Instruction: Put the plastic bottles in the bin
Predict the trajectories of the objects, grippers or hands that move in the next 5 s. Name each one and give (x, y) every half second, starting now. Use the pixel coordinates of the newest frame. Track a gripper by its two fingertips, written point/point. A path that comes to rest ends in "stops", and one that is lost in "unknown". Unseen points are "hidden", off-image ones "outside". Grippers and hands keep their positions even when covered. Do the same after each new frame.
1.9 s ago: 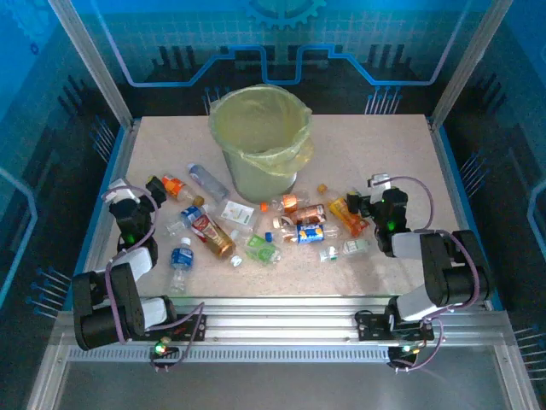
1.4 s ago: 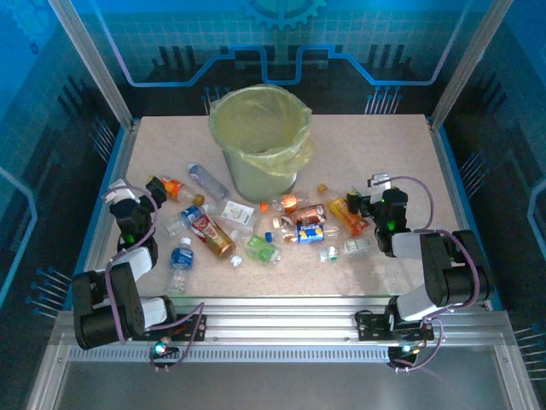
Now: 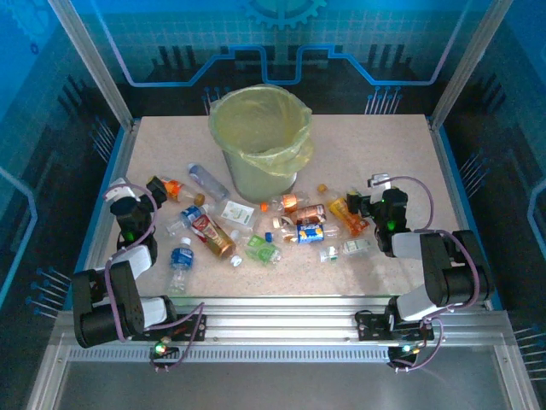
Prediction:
orange-label bottle with yellow cap: (180, 190) (180, 190) (180, 190) (180, 190) (180, 190) (180, 190) (170, 178) (153, 159) (138, 127) (153, 77) (217, 71)
robot's left gripper: (126, 195)/(151, 179) (127, 197)/(152, 182) (123, 193)/(147, 175) (139, 198)/(159, 178) (158, 203)/(173, 181) (165, 199)/(177, 178) (163, 188)/(169, 175) (140, 167)/(148, 153) (112, 123)/(122, 109) (122, 61)/(138, 49) (222, 43)/(241, 42)
robot's right gripper: (353, 192)/(382, 188) (354, 191)/(383, 187) (370, 175)/(402, 176) (379, 183)/(412, 189) (374, 186)/(406, 191) (366, 190)/(398, 194) (362, 189)/(394, 191) (365, 187)/(398, 189) (367, 185)/(400, 191) (371, 187)/(402, 196) (375, 195)/(406, 206)

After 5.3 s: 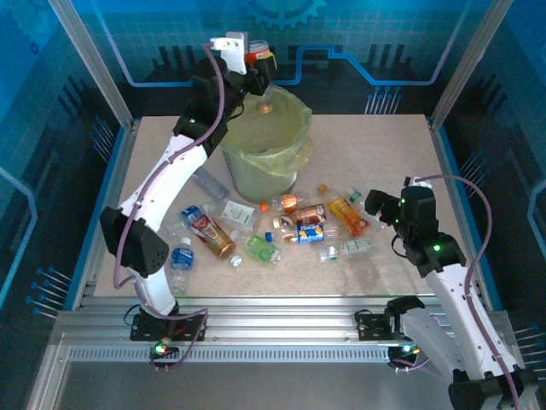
orange-label bottle with yellow cap: (262, 75) (269, 96) (268, 111) (268, 126) (267, 139) (265, 150) stops
robot's left gripper: (250, 54)/(269, 56) (260, 76)/(277, 78) (265, 108)/(281, 110) (264, 123)/(278, 125) (259, 126)/(277, 127) (255, 113)/(282, 114) (214, 75)/(247, 74) (171, 161)/(203, 153) (167, 230)/(197, 215) (163, 262)/(191, 245) (163, 267)/(191, 250)
robot's right gripper: (376, 195)/(407, 206) (375, 196)/(406, 208) (373, 199)/(404, 211) (372, 202)/(403, 215) (372, 204)/(402, 216) (372, 204)/(402, 217) (372, 204)/(402, 217) (372, 203)/(403, 215) (372, 199)/(404, 210) (374, 198)/(406, 209) (376, 196)/(408, 208)

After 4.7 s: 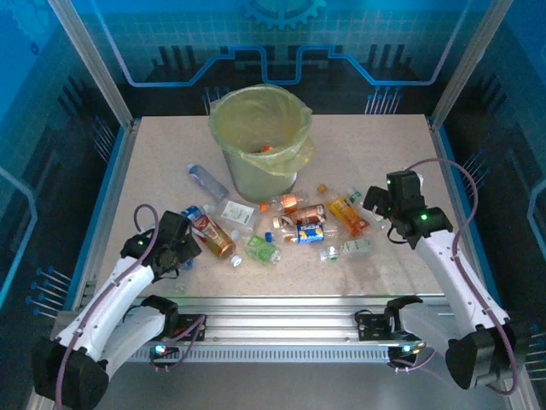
blue-label water bottle: (181, 266) (181, 266) (184, 266) (186, 265) (189, 262) (188, 232) (197, 190) (219, 141) (241, 93) (261, 91) (267, 102)
robot's left gripper: (160, 267)/(189, 249) (165, 266)/(193, 249) (170, 265)/(193, 251) (173, 268)/(196, 254) (179, 264)/(195, 253) (180, 243)/(196, 231) (182, 190)/(198, 179) (198, 119)/(214, 112) (233, 76)/(248, 72) (258, 84)/(273, 85) (261, 96)/(276, 98)

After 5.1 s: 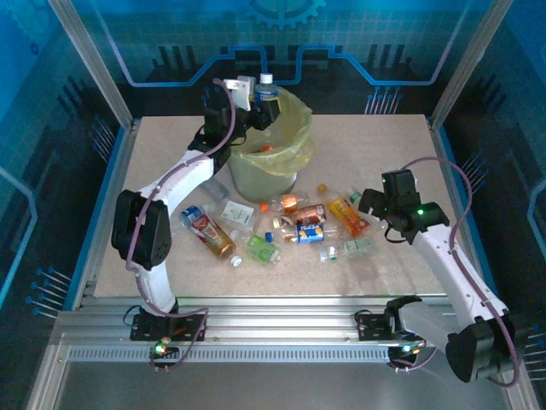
robot's left gripper: (262, 97)/(276, 100) (263, 107)/(278, 110) (264, 110)/(279, 114) (262, 110)/(282, 114) (260, 111)/(283, 115) (222, 79)/(254, 82) (174, 164)/(207, 161) (158, 202)/(191, 205) (158, 209)/(188, 212) (163, 212)/(191, 214) (162, 214)/(188, 214)

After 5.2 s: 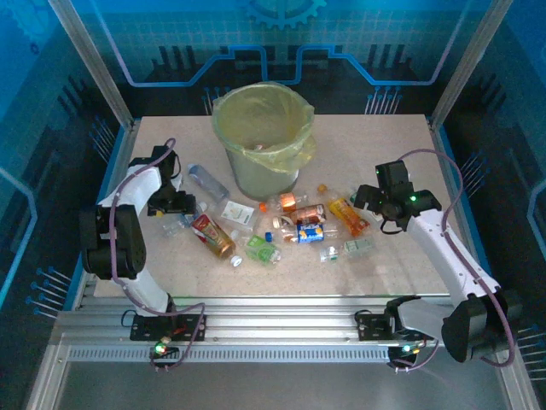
blue-label water bottle: (183, 220) (174, 218) (168, 216) (166, 215) (164, 213) (162, 203) (171, 170) (199, 122) (247, 86) (278, 94) (280, 110)
robot's left gripper: (163, 215)/(188, 215) (159, 216)/(183, 212) (150, 213)/(179, 204) (149, 214)/(179, 209) (150, 219)/(177, 216) (157, 215)/(173, 212) (161, 180)/(177, 175) (194, 126)/(209, 122) (248, 84)/(263, 83) (273, 98)/(288, 99) (273, 111)/(288, 112)
robot's right gripper: (364, 199)/(396, 208) (363, 199)/(395, 208) (360, 200)/(392, 209) (357, 198)/(389, 206) (356, 199)/(388, 207) (356, 199)/(388, 207) (359, 196)/(391, 204) (358, 194)/(390, 203) (356, 194)/(388, 203) (354, 195)/(386, 203) (359, 196)/(391, 205)

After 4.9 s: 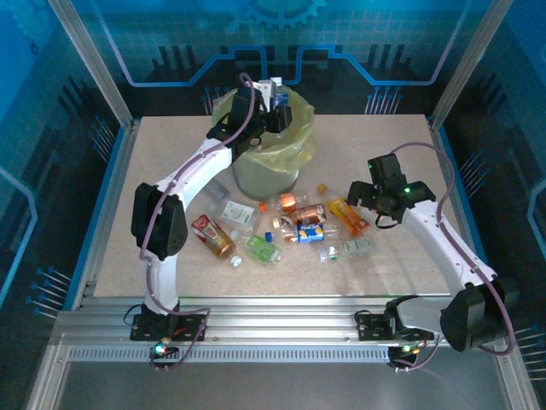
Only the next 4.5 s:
blue-label water bottle: (280, 108) (281, 120) hidden hidden hidden hidden hidden hidden hidden hidden
clear bottle with green and white label: (369, 210) (369, 210) (369, 210) (369, 210) (371, 209) (372, 205) (373, 203) (364, 155) (328, 99) (283, 96)
robot's left gripper: (273, 111)/(287, 112) (270, 117)/(291, 117) (266, 118)/(293, 118) (251, 103)/(280, 101) (233, 132)/(261, 129) (217, 145)/(246, 140) (204, 153)/(234, 147) (197, 170)/(225, 162) (194, 186)/(219, 177) (196, 190)/(221, 180)
robot's right gripper: (357, 196)/(388, 205) (365, 199)/(396, 208) (367, 203)/(398, 211) (363, 210)/(393, 214) (361, 210)/(390, 214) (359, 203)/(384, 206) (363, 203)/(378, 204) (353, 156)/(370, 156) (316, 98)/(335, 95) (266, 93)/(283, 88)

